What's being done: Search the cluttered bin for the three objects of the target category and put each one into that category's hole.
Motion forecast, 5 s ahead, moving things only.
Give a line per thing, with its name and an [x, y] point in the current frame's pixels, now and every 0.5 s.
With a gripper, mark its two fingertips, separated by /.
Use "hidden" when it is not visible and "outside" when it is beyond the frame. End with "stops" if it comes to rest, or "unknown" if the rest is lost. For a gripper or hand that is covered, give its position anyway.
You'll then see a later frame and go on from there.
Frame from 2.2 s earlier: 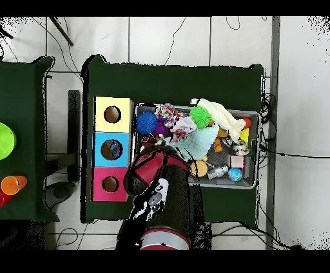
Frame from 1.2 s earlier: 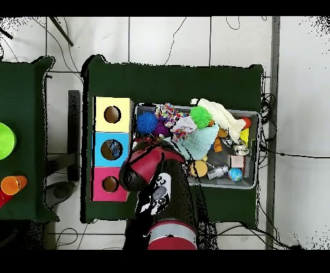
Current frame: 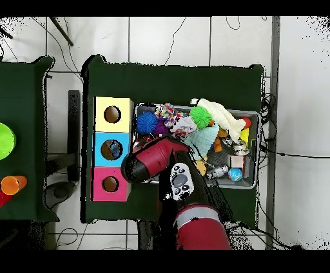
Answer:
gripper: [147, 140]/[156, 143] [151, 145]/[151, 145] [149, 148]/[149, 148] [149, 148]/[149, 148] [143, 148]/[152, 150] [143, 149]/[153, 150] [144, 150]/[154, 151] [145, 151]/[155, 152] [145, 152]/[155, 153] [144, 148]/[154, 149] [146, 147]/[155, 148]

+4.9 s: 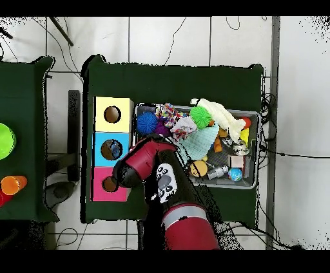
gripper: [145, 147]/[155, 148] [150, 147]/[159, 148] [157, 148]/[167, 149] [159, 151]/[168, 153] [159, 152]/[169, 153] [157, 155]/[167, 157] [151, 159]/[161, 160] [143, 161]/[153, 161] [146, 161]/[155, 161] stops

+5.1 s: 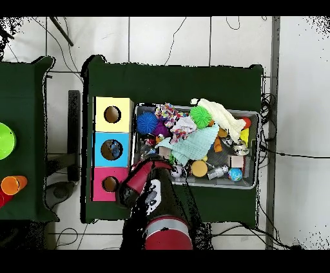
crushed plastic bottle with blue label: [148, 151] [152, 151] [153, 150] [150, 149] [148, 148] [144, 145] [143, 139] [143, 139] [144, 144] stops
red and blue rubber pompom ball: hidden hidden hidden hidden [153, 160] [149, 156] [146, 153] stops
gripper: [147, 163]/[156, 163] [152, 160]/[162, 161] [156, 159]/[160, 159] [158, 157]/[158, 157] [157, 156]/[157, 156] [152, 156]/[152, 156] [149, 154]/[149, 154] [145, 151]/[153, 153] [141, 152]/[152, 153] stops

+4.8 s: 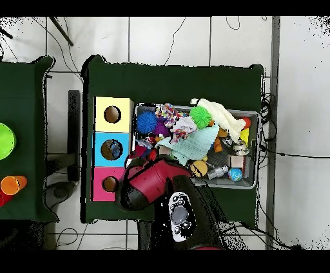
gripper: [139, 152]/[150, 154] [142, 154]/[152, 156] [139, 159]/[149, 165] [142, 171]/[149, 179] [144, 179]/[150, 187] [149, 177]/[154, 186] [151, 178]/[155, 187] [149, 177]/[154, 186] [148, 176]/[153, 185] [148, 175]/[152, 184] [147, 180]/[152, 189]

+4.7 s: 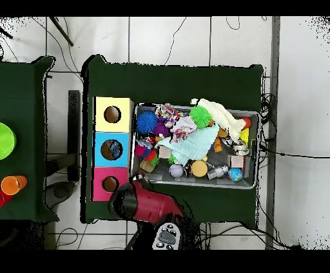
gripper: [147, 180]/[152, 189] [148, 181]/[152, 191] [150, 172]/[155, 182] [150, 162]/[155, 171] [143, 149]/[149, 158] [141, 143]/[147, 152] [143, 147]/[148, 156] [143, 148]/[148, 157] [143, 149]/[149, 157] [143, 148]/[149, 157] [143, 144]/[147, 154]

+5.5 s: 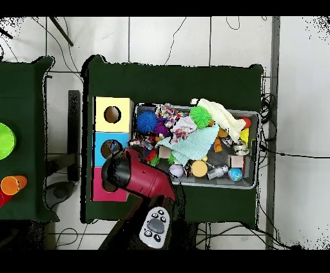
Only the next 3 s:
crushed plastic bottle with blue label: [146, 144] [146, 145] [146, 146] [147, 148] [147, 152] [152, 154] [153, 154]
red and blue rubber pompom ball: [147, 154] [147, 154] [148, 155] [149, 157] [151, 160] [153, 163] [153, 163]
small green spiky toy: [155, 161] [155, 161] [155, 161] [157, 162] [160, 164] stops
gripper: [145, 142]/[148, 151] [144, 143]/[146, 153] [144, 144]/[146, 154] [143, 147]/[145, 156] [145, 156]/[145, 157] [150, 156]/[150, 157] [151, 157]/[152, 158]

